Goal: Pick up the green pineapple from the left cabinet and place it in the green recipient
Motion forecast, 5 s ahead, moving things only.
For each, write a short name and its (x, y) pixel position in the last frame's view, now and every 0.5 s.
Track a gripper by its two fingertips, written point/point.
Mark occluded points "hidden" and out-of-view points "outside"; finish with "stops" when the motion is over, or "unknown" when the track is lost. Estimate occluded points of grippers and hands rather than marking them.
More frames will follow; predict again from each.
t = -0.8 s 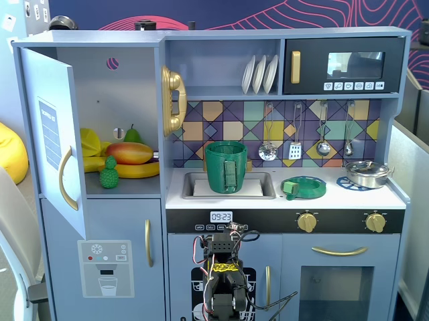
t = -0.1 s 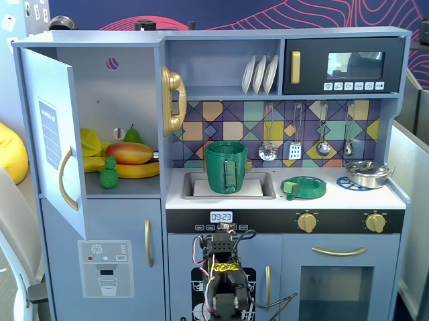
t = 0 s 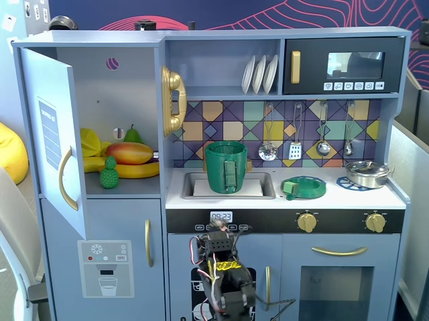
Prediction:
green toy pineapple: (109, 173) (109, 173) (109, 173) (109, 173) (109, 173) (109, 173) (111, 172) (121, 168) hidden hidden hidden
gripper: (215, 278)/(215, 278) (155, 202)/(156, 209) (138, 176)/(139, 197) (130, 166)/(131, 187) (121, 162)/(122, 183) (115, 161)/(117, 181) (112, 163)/(113, 172) (119, 158)/(121, 163) (169, 152)/(170, 158) (217, 130)/(218, 135) (229, 119)/(228, 129)

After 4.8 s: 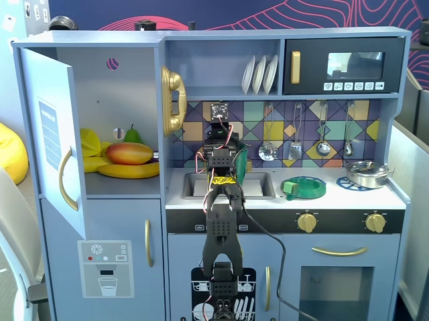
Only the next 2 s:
gripper: (223, 120)/(224, 125) (230, 119)/(228, 147) (229, 159)/(227, 191) (230, 251)/(226, 282) (226, 291)/(224, 303)

